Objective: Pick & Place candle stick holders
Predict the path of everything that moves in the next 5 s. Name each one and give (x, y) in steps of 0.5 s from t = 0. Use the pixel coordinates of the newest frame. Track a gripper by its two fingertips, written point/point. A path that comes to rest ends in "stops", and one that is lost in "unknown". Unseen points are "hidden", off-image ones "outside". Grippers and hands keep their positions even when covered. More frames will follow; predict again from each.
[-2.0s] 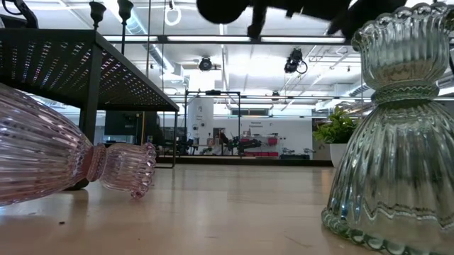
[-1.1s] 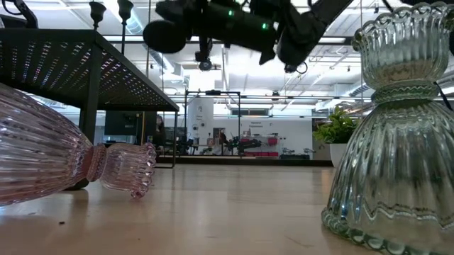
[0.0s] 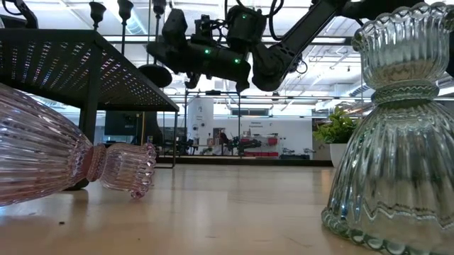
black metal candlestick: (157, 47) (159, 57) (162, 61) (160, 61) (158, 59) (156, 56) (154, 52) stops
black robot gripper: (146, 47)/(150, 50) (149, 61)/(154, 65) (152, 65)/(156, 69) (151, 65)/(155, 69) (148, 65)/(152, 69) (145, 66)/(149, 71) (141, 64)/(147, 73) (138, 55)/(145, 68) (139, 48)/(145, 64) (149, 36)/(155, 52) (185, 31)/(175, 40)

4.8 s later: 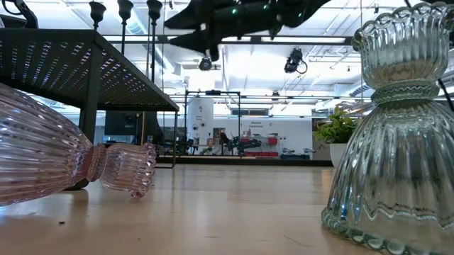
green glass candle holder: (402, 138) (402, 138) (402, 138) (402, 138) (402, 138) (395, 138) (377, 139) (365, 140) (326, 100) (261, 32) hidden
black robot gripper: (165, 24)/(169, 41) (225, 45)/(188, 37) (315, 44)/(290, 25) outside outside (453, 46)/(424, 92) (382, 25)/(391, 89) (306, 35)/(328, 98) outside outside outside

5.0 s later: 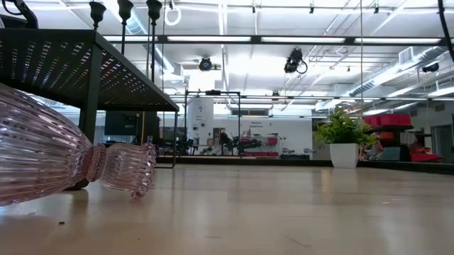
green glass candle holder: hidden hidden (58, 7) (42, 10) (33, 12) (36, 12) (40, 13) stops

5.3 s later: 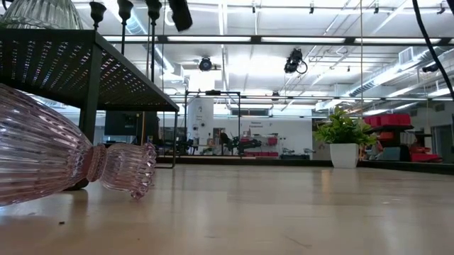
green glass candle holder: (40, 14) (35, 14) (32, 14) (32, 14) (28, 14) (19, 13) stops
black robot gripper: outside (64, 0)/(69, 4) (61, 0)/(66, 4) (61, 0)/(67, 3) (59, 1)/(69, 3) (61, 7)/(77, 9) (88, 16)/(104, 16) (93, 38)/(109, 53) (77, 91)/(113, 119) (69, 121)/(115, 139) (82, 126)/(123, 142)

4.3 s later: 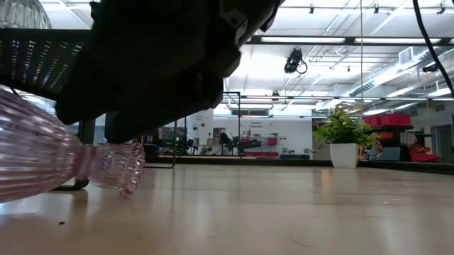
pink glass candle holder: (55, 153) (56, 152) (57, 151) (57, 151) (46, 157) (37, 155) (102, 93) (185, 17) hidden hidden hidden
black robot gripper: (64, 119)/(111, 138) (77, 124)/(120, 141) (89, 128)/(129, 144) (97, 144)/(133, 152) (84, 163)/(116, 173) (85, 163)/(100, 174) outside outside outside outside outside

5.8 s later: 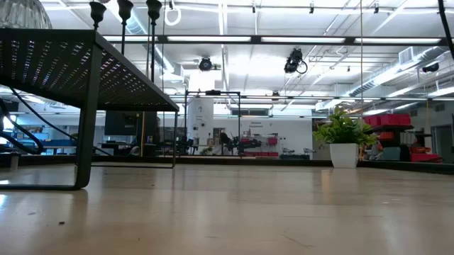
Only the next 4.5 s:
pink glass candle holder: (104, 0) (104, 9) (100, 12) (93, 17) (99, 23) (107, 28) (116, 35) (126, 41) stops
black robot gripper: outside outside outside outside outside (141, 2)/(139, 6) outside outside outside (149, 28)/(145, 20)

